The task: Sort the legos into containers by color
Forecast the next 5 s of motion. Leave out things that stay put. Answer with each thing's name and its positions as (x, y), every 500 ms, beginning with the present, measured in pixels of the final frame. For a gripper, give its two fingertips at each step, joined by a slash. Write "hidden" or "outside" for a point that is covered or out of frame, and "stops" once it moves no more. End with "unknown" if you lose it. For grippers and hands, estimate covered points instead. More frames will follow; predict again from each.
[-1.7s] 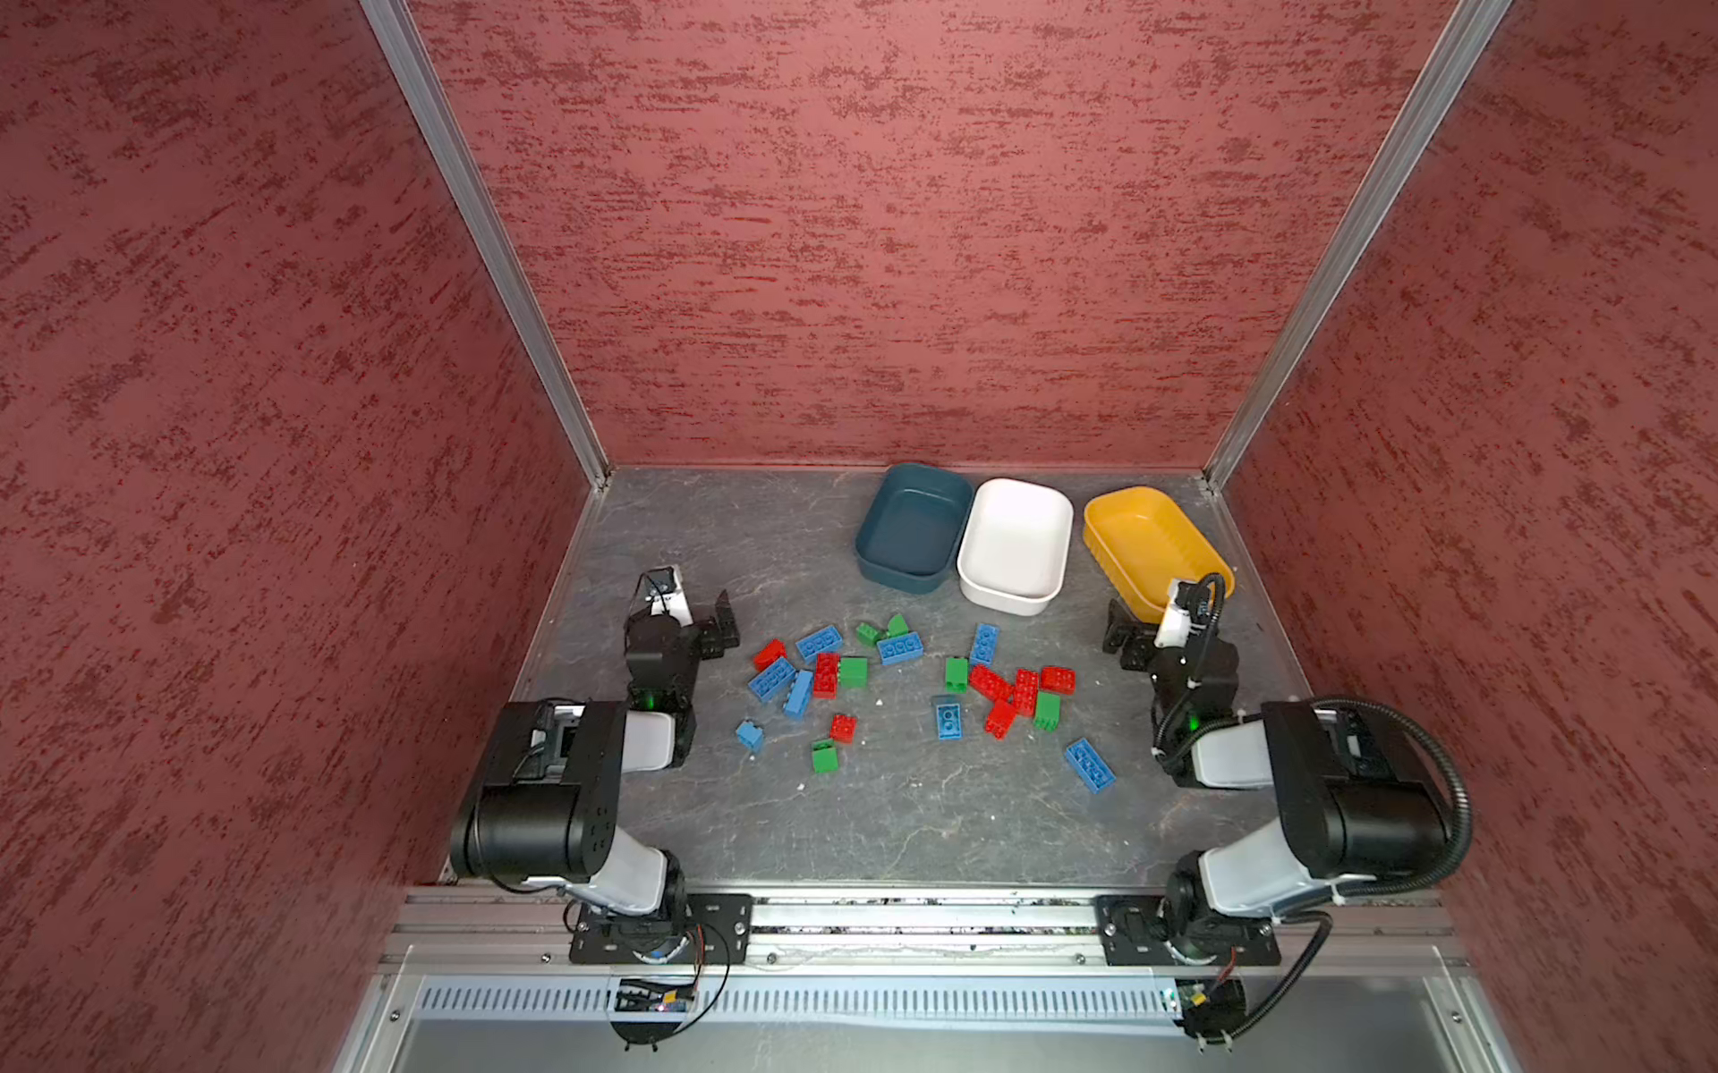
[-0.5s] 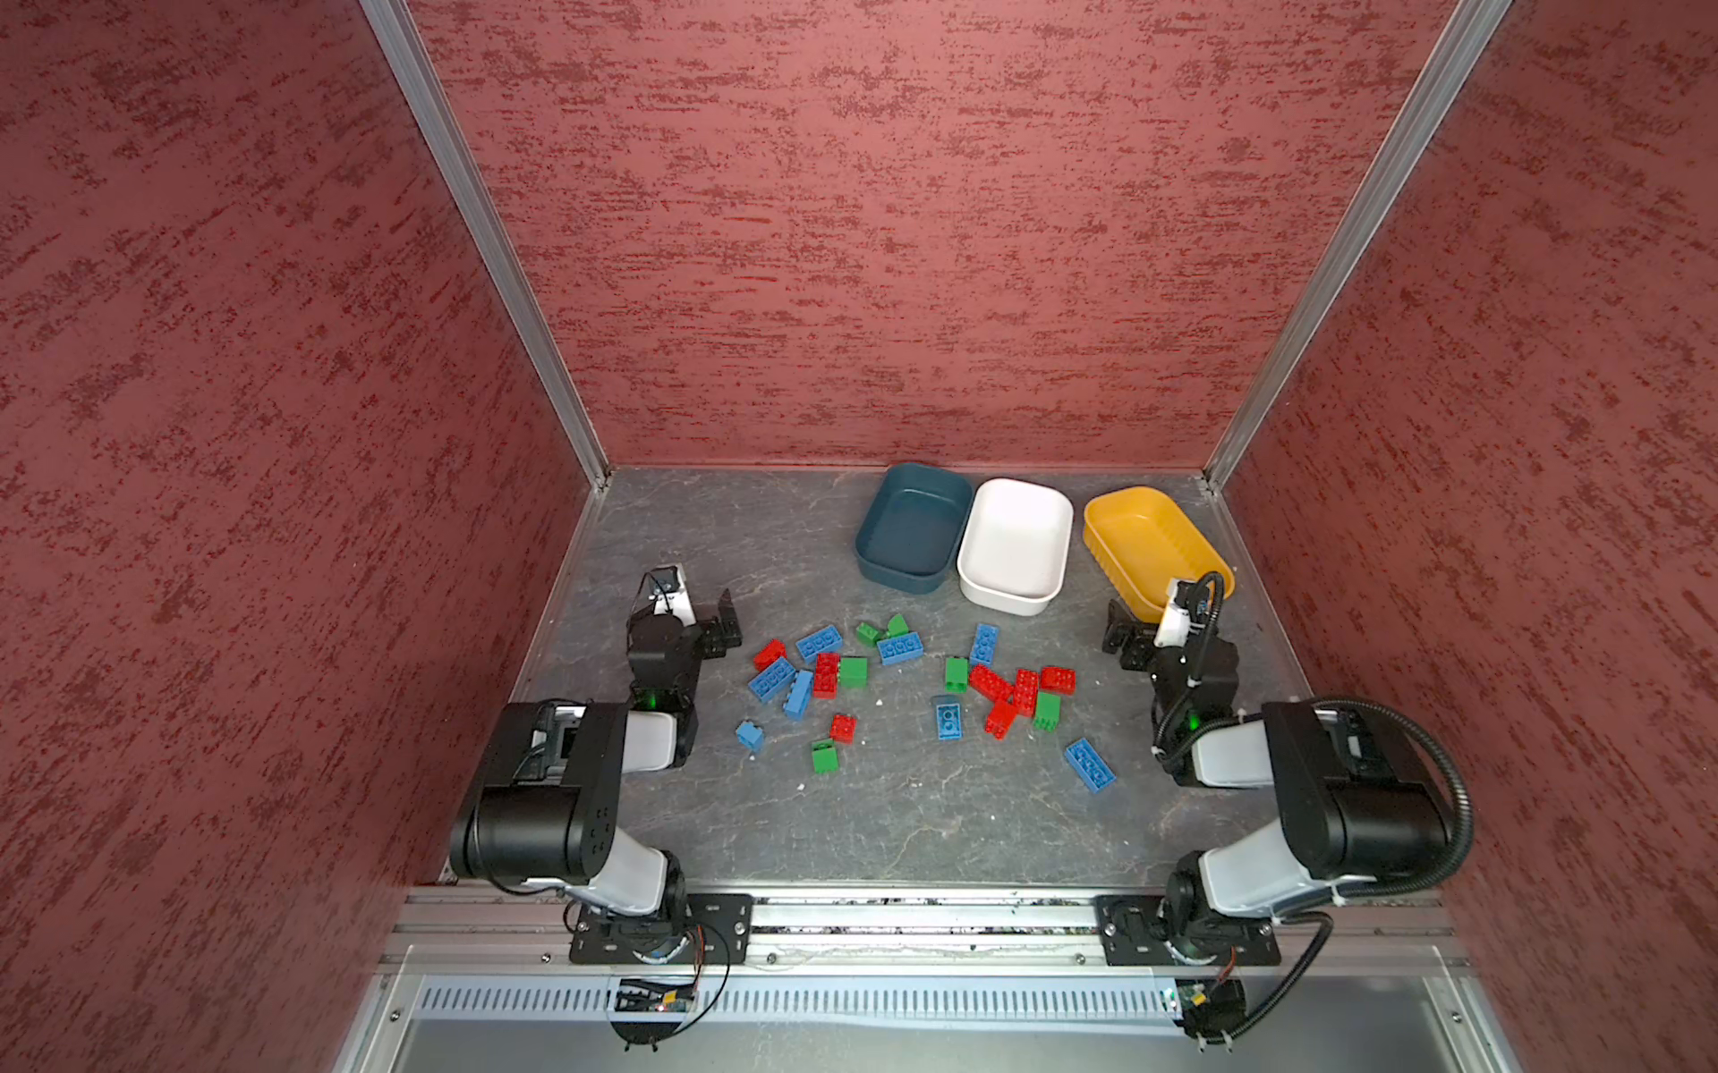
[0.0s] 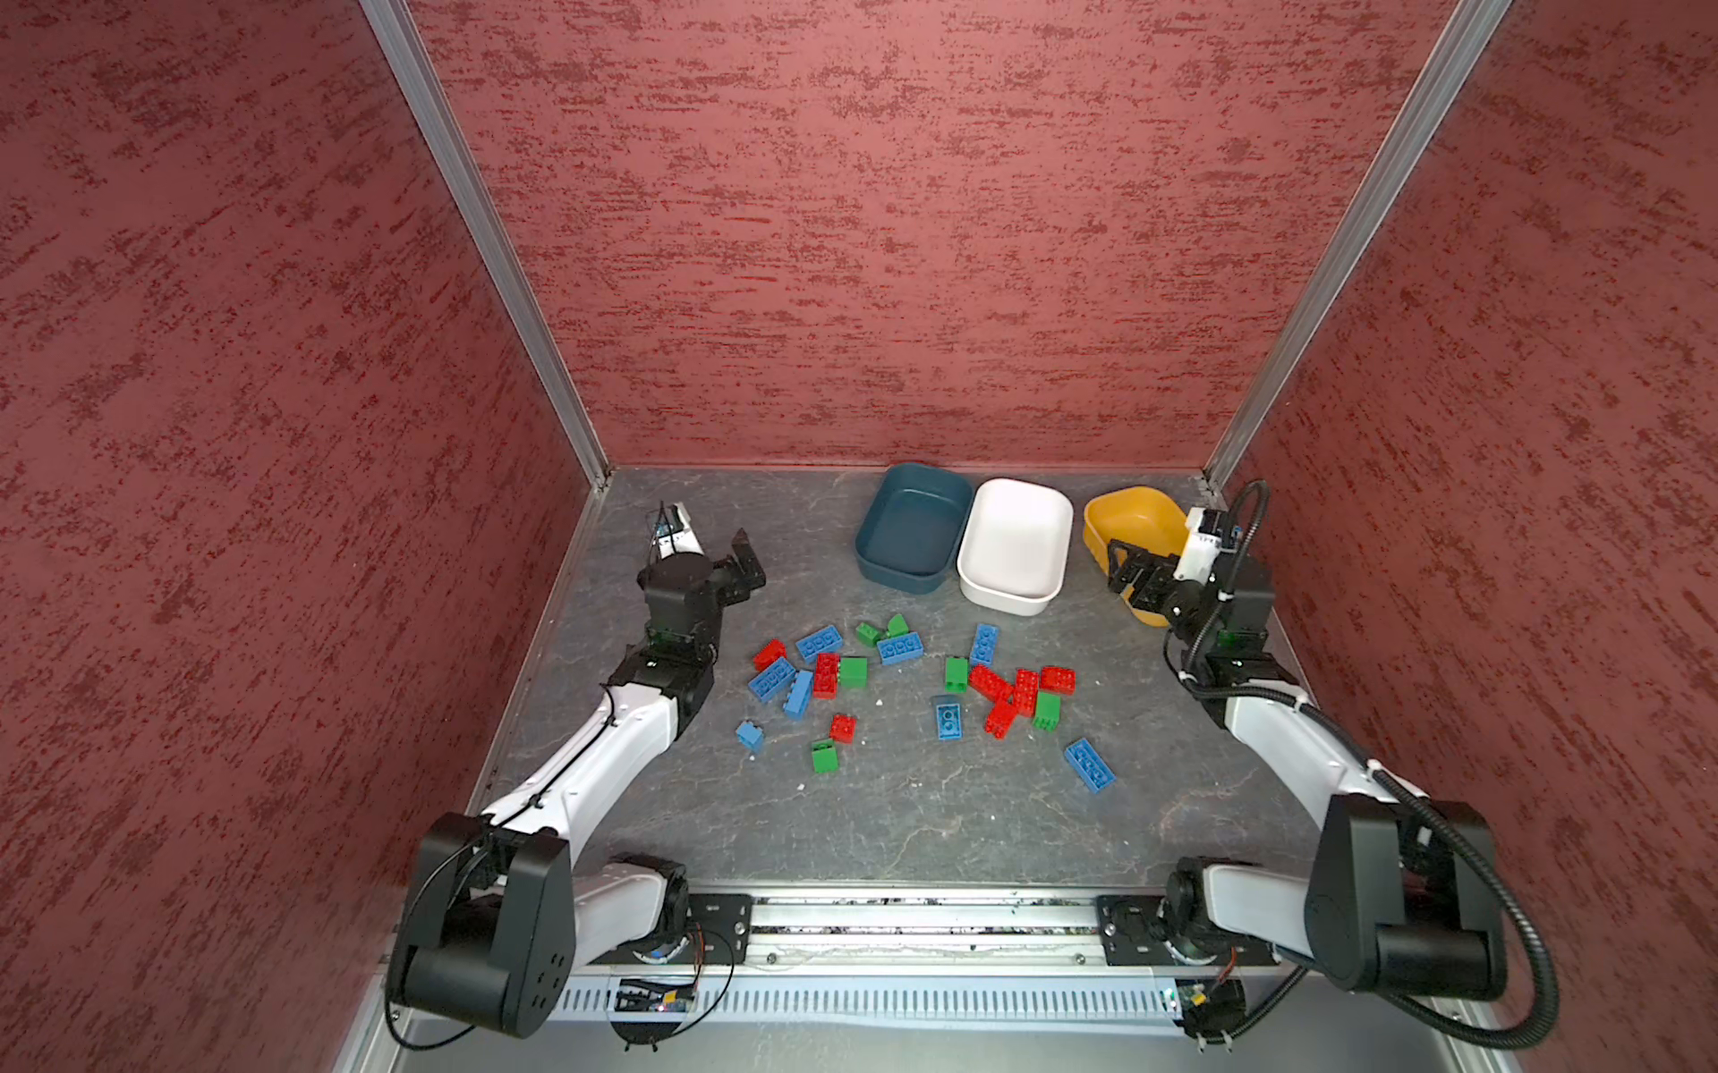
short red lego brick: (1058, 679) hidden hidden hidden hidden (1055, 676) hidden hidden hidden hidden (1130, 557)
robot's left gripper: (677, 553)/(742, 534) (720, 599)/(776, 569) (725, 606)/(781, 578) (758, 601)/(817, 579) (823, 609)/(885, 600) (824, 610)/(887, 601) (821, 616)/(884, 609) (819, 616)/(882, 609) (831, 620)/(895, 616) (873, 633)/(938, 637) (907, 644)/(970, 652)
robot's right gripper: (1111, 543)/(1166, 558) (1062, 649)/(1104, 676) (1042, 670)/(1078, 683) (1042, 675)/(1070, 681) (1069, 646)/(1091, 651) (1061, 677)/(1100, 678) (1054, 685)/(1092, 673) (1044, 673)/(1073, 662) (1062, 643)/(1081, 638) (1153, 579)/(1173, 585) (1128, 539)/(1164, 547)

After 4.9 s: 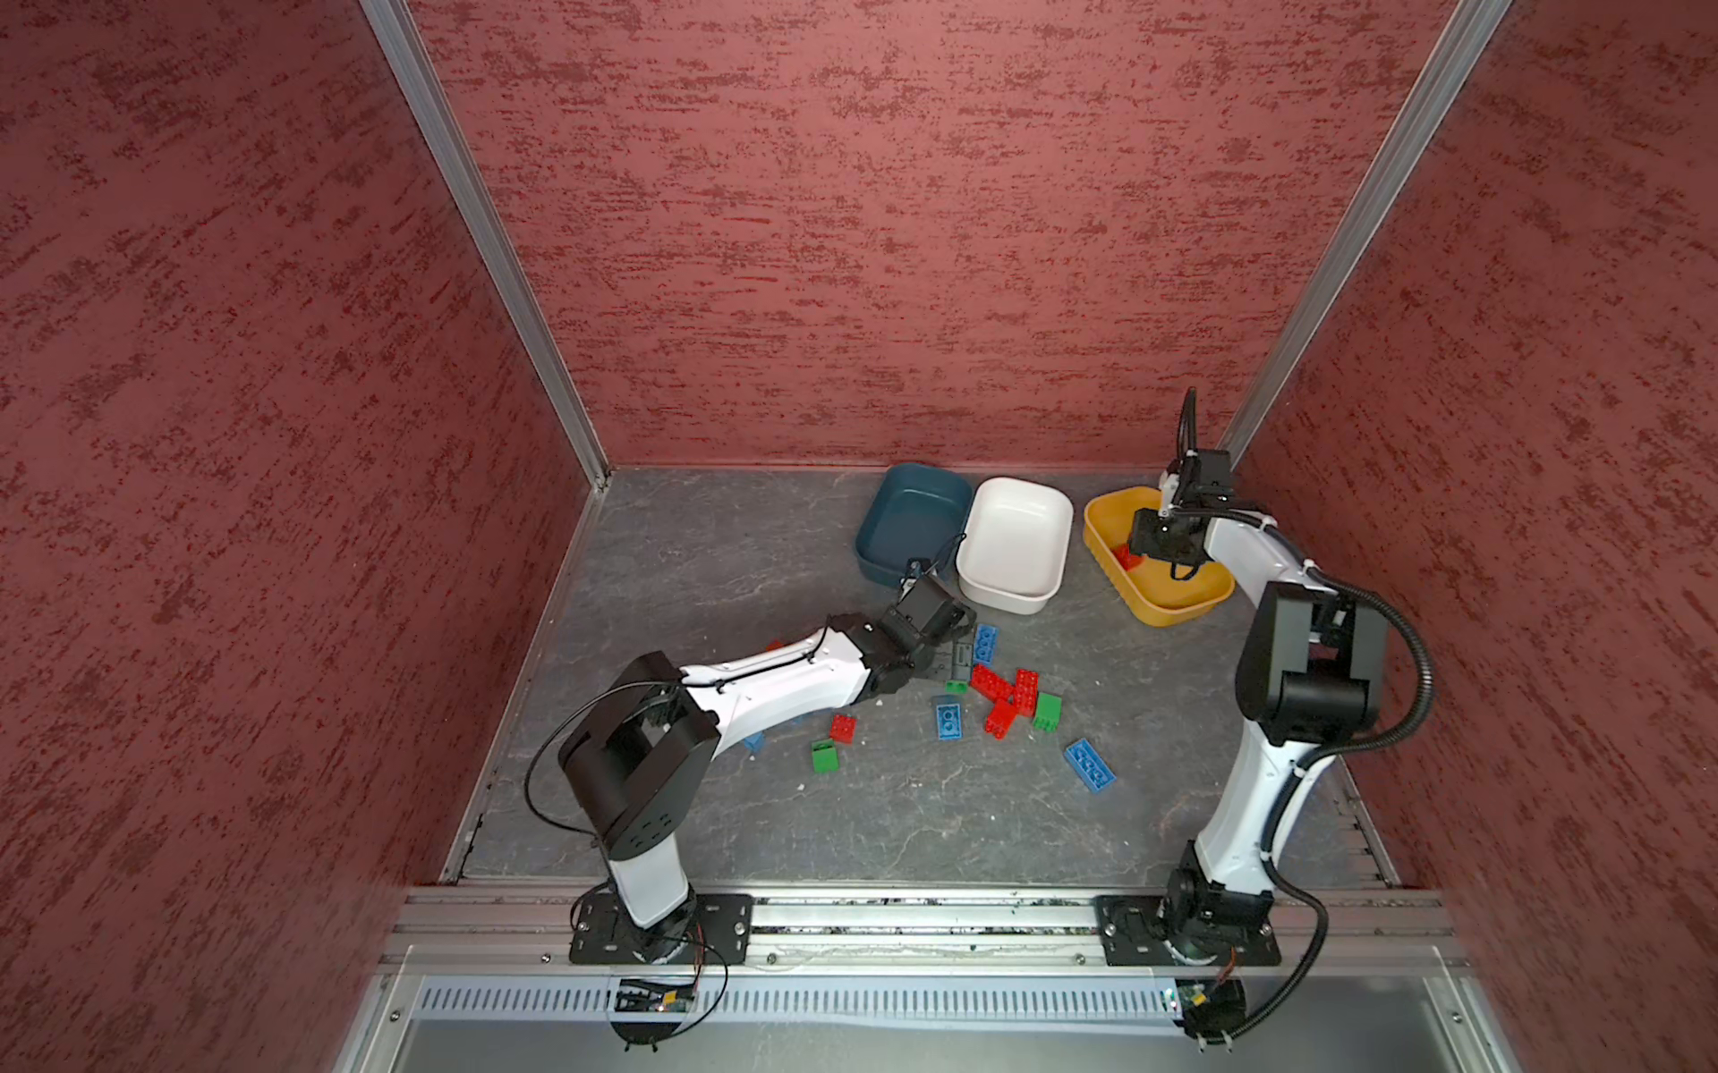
green lego brick: (1047, 708) (1047, 708) (1047, 708) (1047, 708) hidden hidden hidden (993, 563) stops
robot's left gripper: (900, 641)/(963, 649) (916, 656)/(979, 662) (923, 662)/(986, 668) (927, 659)/(990, 665) (926, 661)/(989, 667) (918, 667)/(980, 670) (919, 674)/(981, 676) (921, 677)/(982, 680) (939, 684)/(977, 687) (942, 684)/(962, 686) (943, 676)/(962, 679)
robot's right gripper: (1134, 539)/(1167, 546) (1102, 580)/(1144, 595) (1054, 690)/(1090, 707) (1033, 706)/(1055, 712) (1047, 689)/(1067, 693) (1025, 619)/(1044, 624) (1016, 555)/(1033, 561) (1000, 550)/(1041, 563) (1032, 575)/(1088, 593) (1048, 588)/(1106, 605) (1048, 598)/(1105, 615)

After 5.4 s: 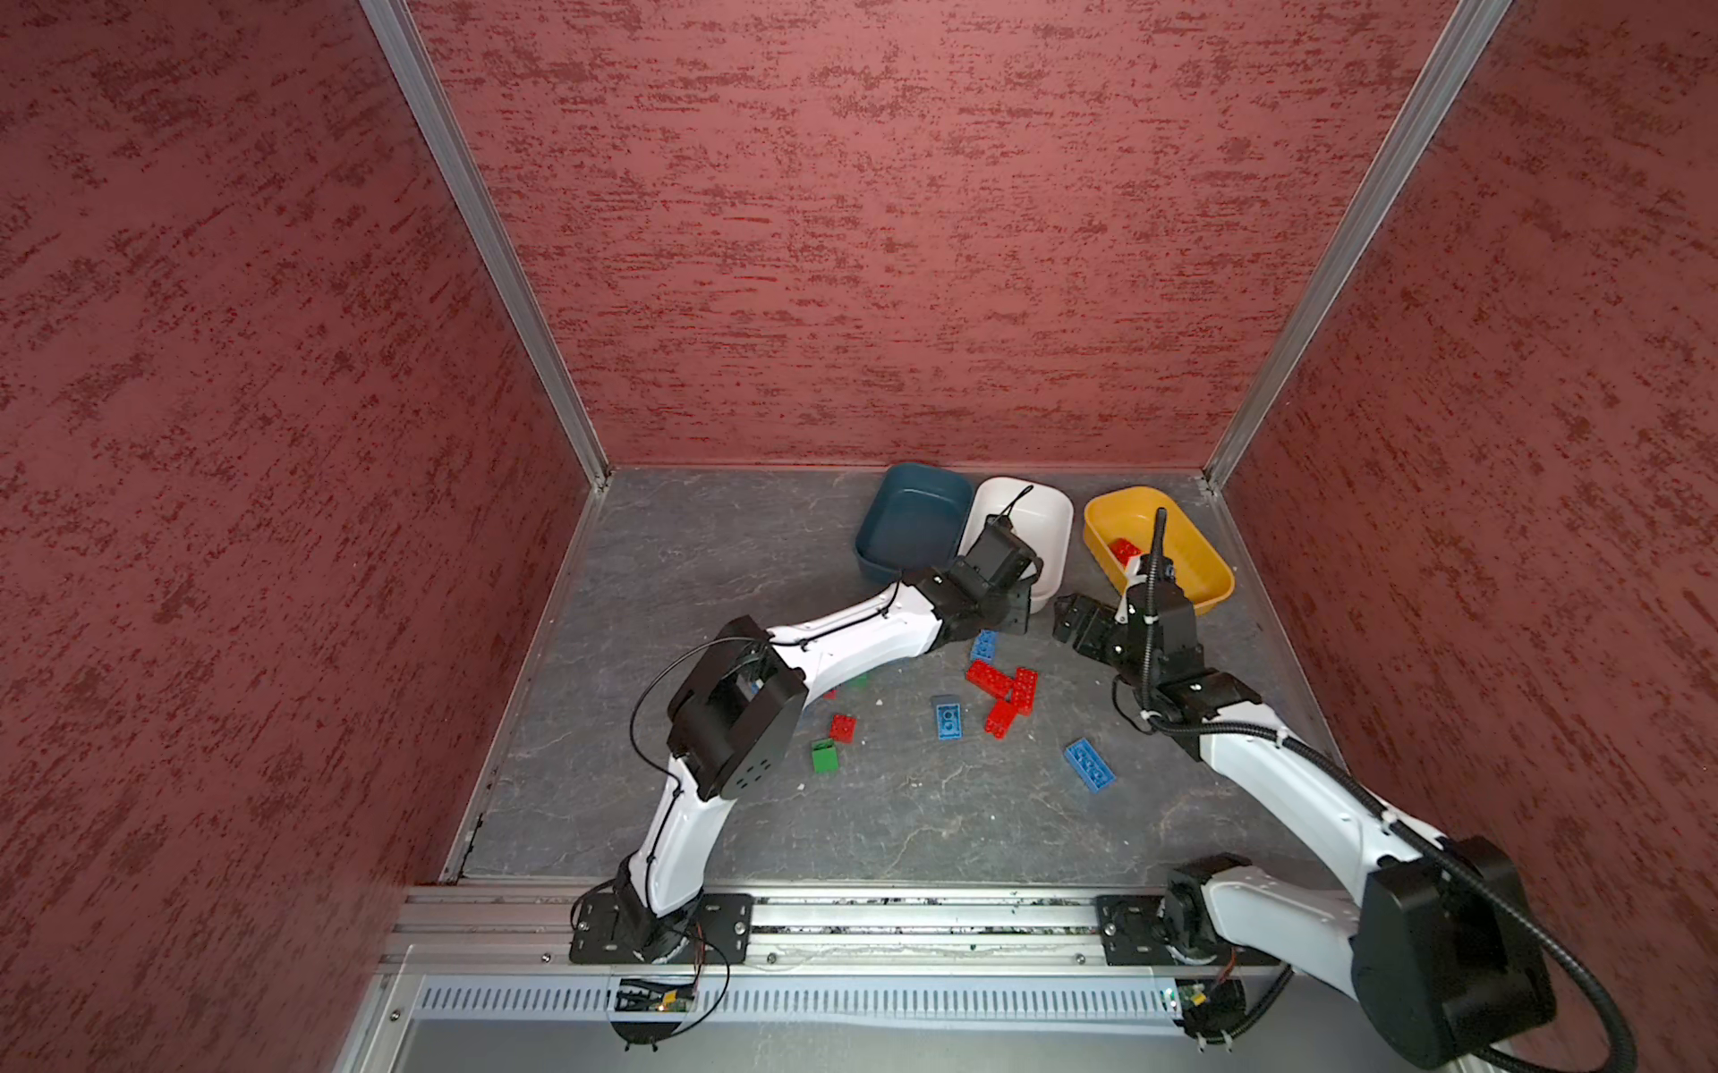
long red lego brick: (1020, 689) (1020, 689) (1020, 689) (1020, 689) (1020, 689) hidden (1039, 695) hidden hidden (1141, 574) hidden
robot's left gripper: (1001, 600)/(1021, 603) (1007, 570)/(1026, 572) (992, 567)/(1048, 576) (964, 570)/(1023, 579) (942, 589)/(1001, 594) (938, 587)/(997, 593) (935, 586)/(995, 591) (950, 603)/(1011, 612) (947, 644)/(1008, 653) (946, 656)/(1007, 664) (929, 641)/(992, 642)
robot's right gripper: (1059, 601)/(1116, 624) (1083, 608)/(1142, 635) (1072, 624)/(1130, 648) (1043, 671)/(1097, 687) (1014, 681)/(1052, 687) (1025, 692)/(1059, 695) (1025, 687)/(1047, 688) (1113, 623)/(1132, 631) (1158, 562)/(1175, 571) (1146, 548)/(1181, 566) (1065, 572)/(1117, 589)

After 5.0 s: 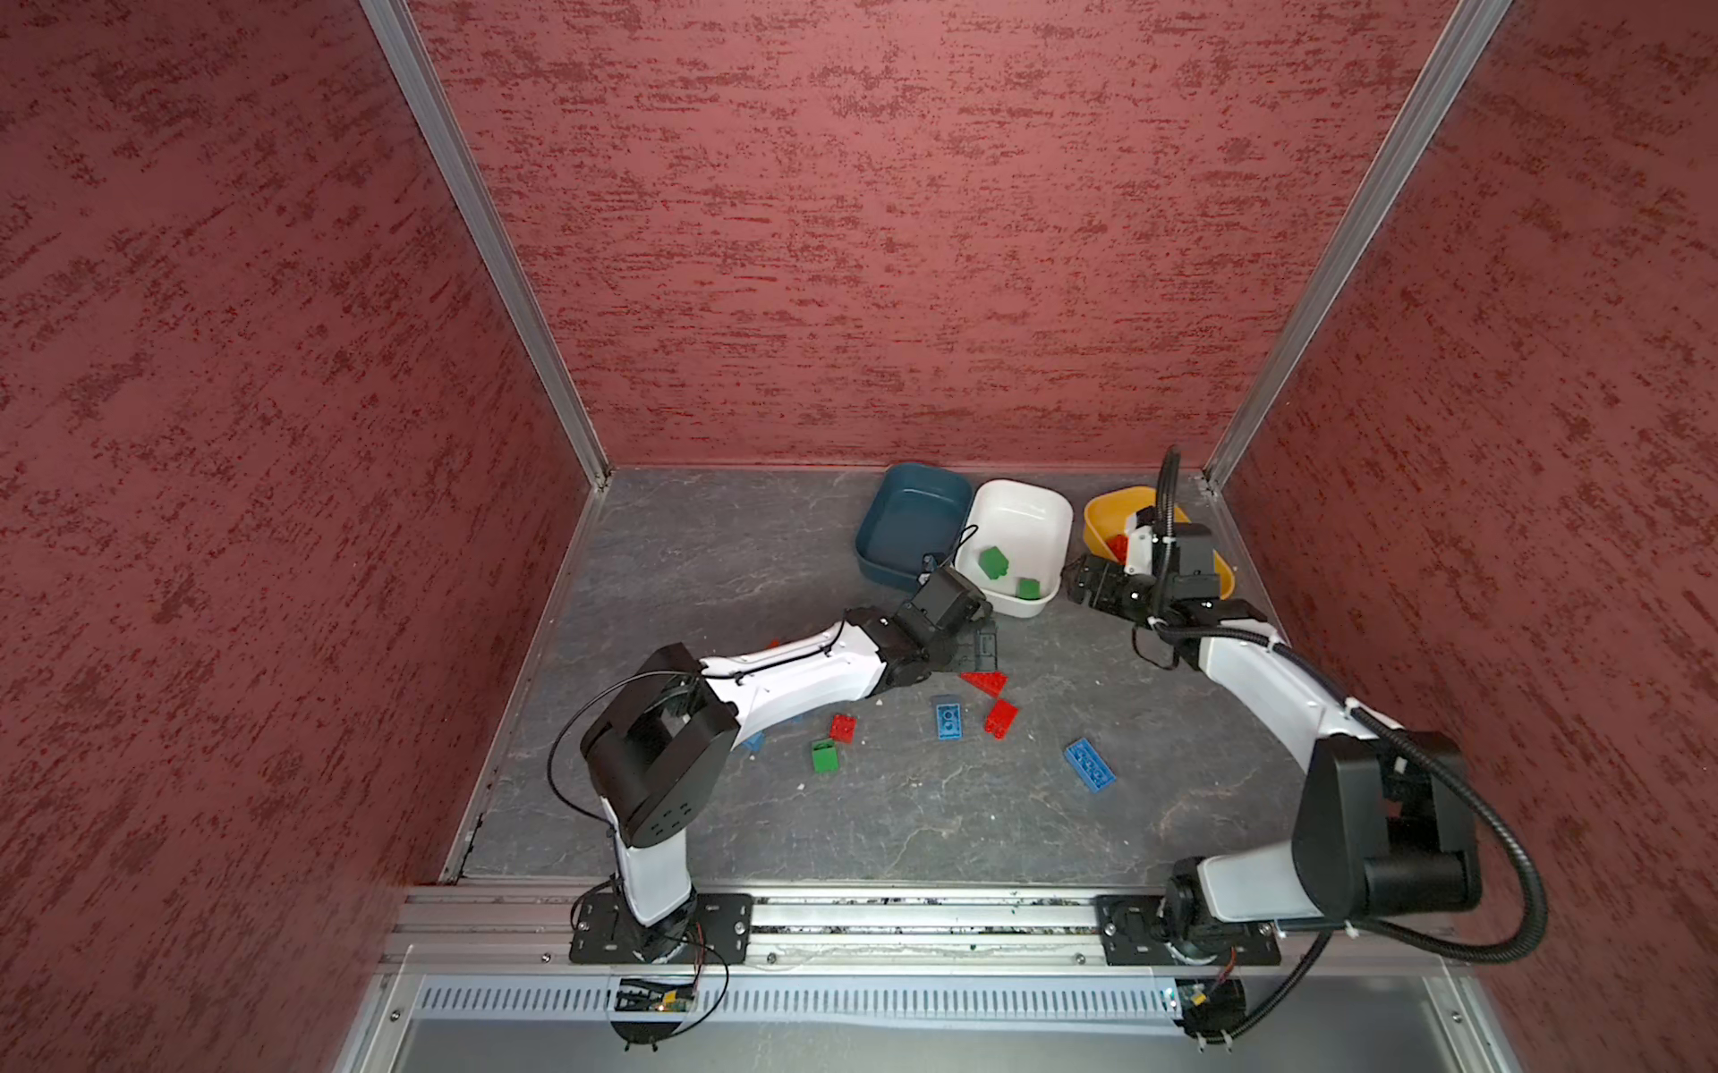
long red lego brick: (983, 681) (980, 679) (979, 676) (979, 673) (985, 666) (1061, 620) (1143, 572) (1165, 545) hidden (1152, 555) (1152, 555)
robot's left gripper: (929, 641)/(992, 642) (911, 638)/(973, 633) (900, 644)/(960, 633) (896, 652)/(956, 641) (896, 654)/(956, 643) (932, 649)/(995, 651) (930, 675)/(994, 686) (925, 693)/(983, 703) (930, 704)/(971, 712) (936, 708)/(964, 714) (936, 712)/(955, 715)
robot's right gripper: (1065, 572)/(1118, 589) (988, 671)/(1037, 672) (961, 690)/(1004, 678) (976, 686)/(1000, 679) (981, 688)/(999, 682) (1028, 636)/(1048, 635) (1143, 592)/(1162, 601) (1156, 552)/(1175, 559) (1147, 546)/(1181, 559) (1141, 536)/(1196, 559) (1145, 551)/(1195, 583)

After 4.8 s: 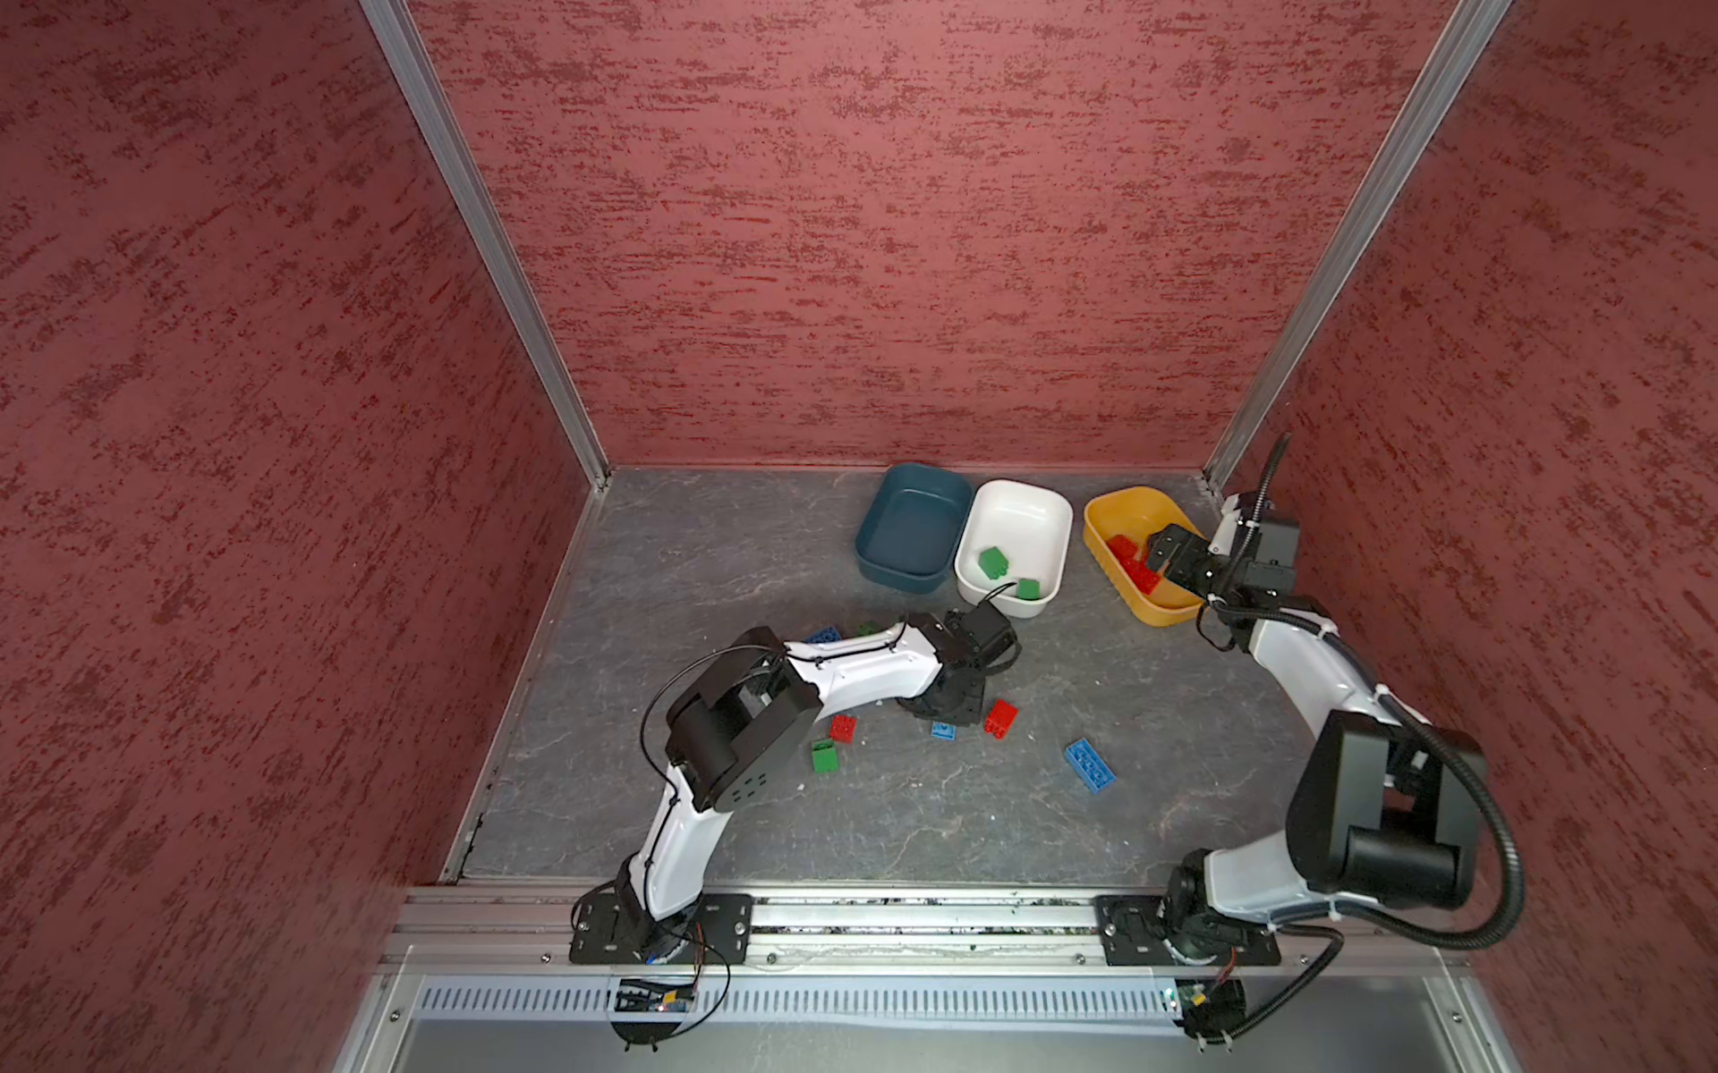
short blue lego brick: (945, 722) (937, 663) (929, 604) (921, 545) hidden hidden hidden hidden (921, 542) (921, 542) hidden
long blue lego brick: (1087, 762) (1087, 762) (1087, 762) (1087, 762) (1085, 769) (1074, 773) (1058, 773) hidden (972, 665) (959, 657) (938, 627)
robot's left gripper: (939, 709)/(959, 713) (937, 675)/(957, 678) (917, 535)/(935, 536) (902, 514)/(943, 514) (907, 523)/(964, 524) (901, 542)/(958, 540) (896, 559)/(953, 557) (906, 600)/(961, 598) (947, 640)/(989, 643) (960, 659)/(969, 660) (934, 625)/(946, 626)
robot's right gripper: (1153, 539)/(1207, 568) (1122, 595)/(1159, 635) (1094, 652)/(1131, 694) (1071, 709)/(1112, 750) (1057, 729)/(1098, 760) (1044, 758)/(1081, 775) (1037, 767)/(1060, 771) (1008, 714)/(1028, 713) (956, 670)/(973, 661) (944, 671)/(959, 657) (931, 670)/(981, 639)

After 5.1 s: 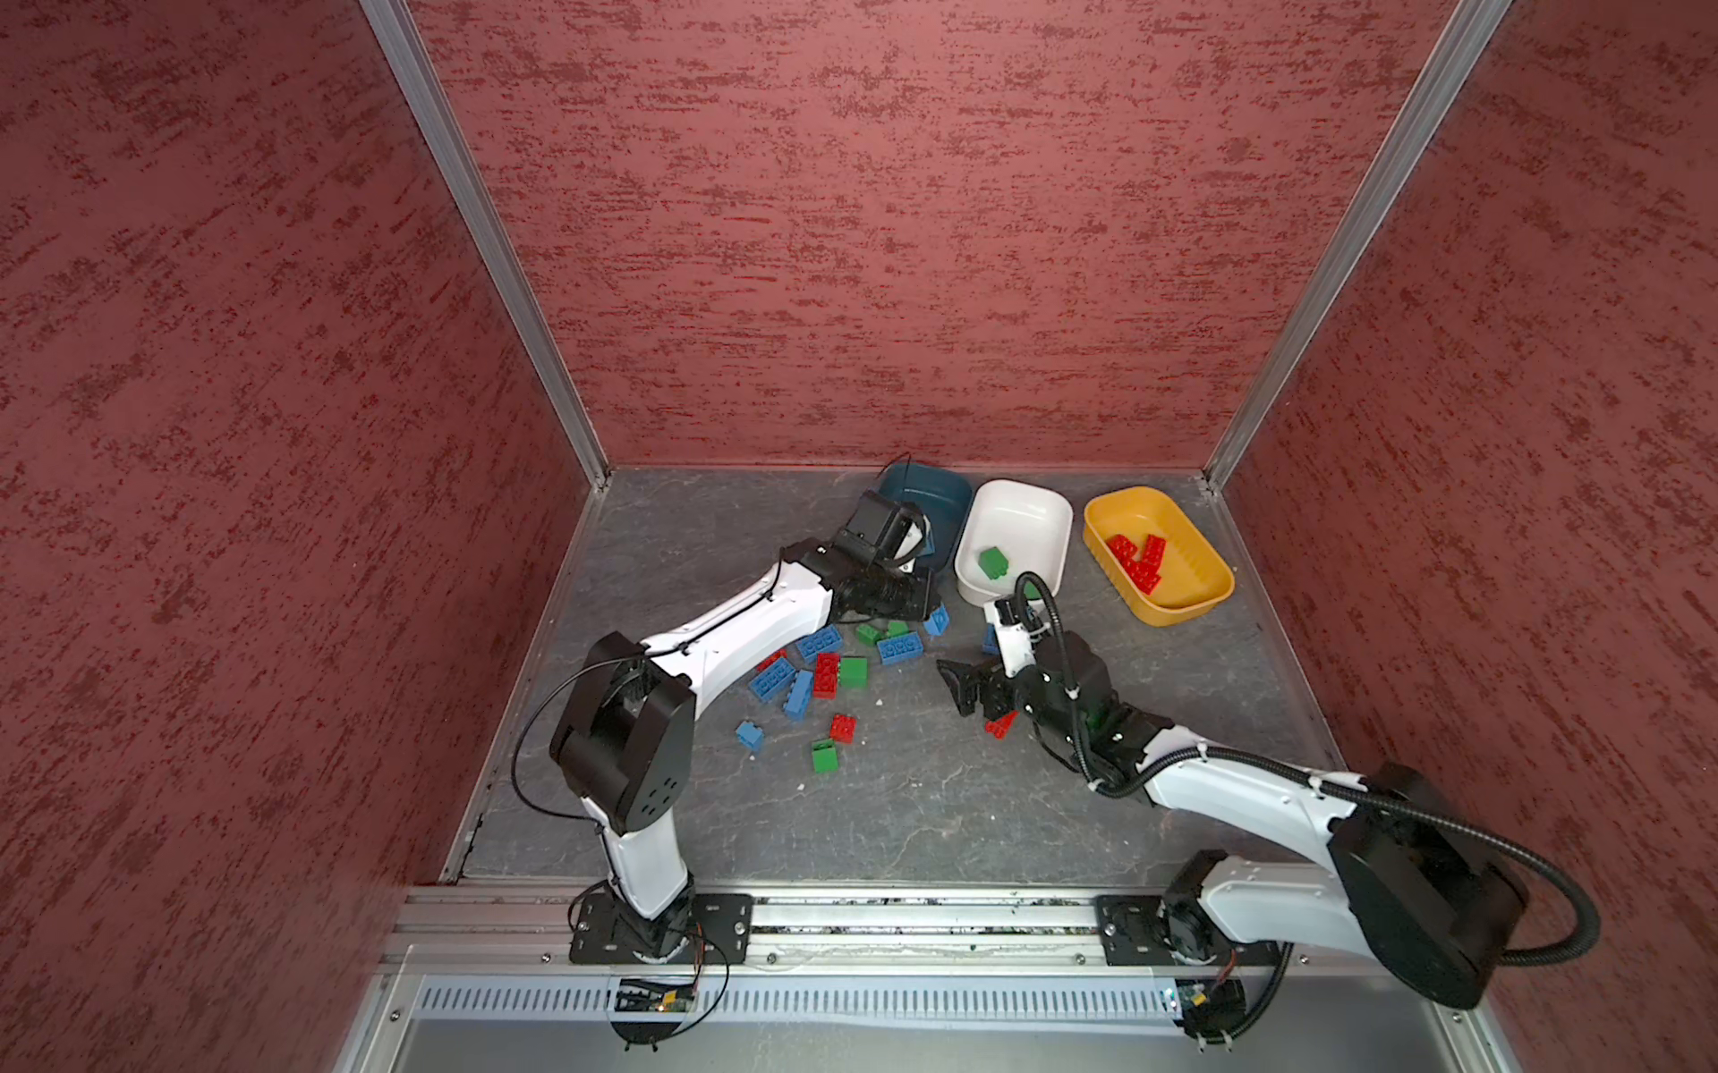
long blue lego brick: (934, 620) hidden (899, 555) (899, 553) (899, 553) hidden (899, 553) (899, 553) (899, 553) hidden hidden
short red lego brick: (999, 716) hidden (996, 716) hidden hidden hidden hidden hidden (1162, 596) stops
robot's left gripper: (925, 601)/(937, 603) (896, 525)/(909, 525) (888, 518)/(916, 517) (874, 526)/(931, 525) (868, 527)/(927, 526) (877, 549)/(939, 551) (861, 580)/(924, 578) (843, 592)/(906, 588) (826, 610)/(889, 603) (843, 620)/(884, 615) (852, 634)/(879, 627)
robot's right gripper: (939, 664)/(992, 639) (965, 709)/(1022, 696) (963, 734)/(1007, 720) (963, 732)/(1006, 716) (977, 720)/(1005, 710) (1035, 640)/(1065, 642) (1129, 574)/(1157, 585) (1149, 550)/(1180, 557) (1162, 569)/(1207, 575) (1145, 545)/(1213, 559) (1130, 548)/(1195, 567)

